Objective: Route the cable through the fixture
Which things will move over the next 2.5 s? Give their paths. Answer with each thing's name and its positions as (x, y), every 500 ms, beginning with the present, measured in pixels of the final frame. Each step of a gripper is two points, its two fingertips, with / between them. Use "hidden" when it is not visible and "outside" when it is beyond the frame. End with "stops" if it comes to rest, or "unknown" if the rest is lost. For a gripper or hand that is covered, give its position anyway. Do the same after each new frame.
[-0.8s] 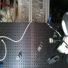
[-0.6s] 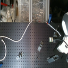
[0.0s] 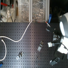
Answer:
robot's right gripper: (58, 18)/(58, 17) (55, 19)/(55, 18) (52, 19)/(52, 19) (52, 20)/(52, 19) (52, 20)/(52, 20) (52, 21)/(52, 20)

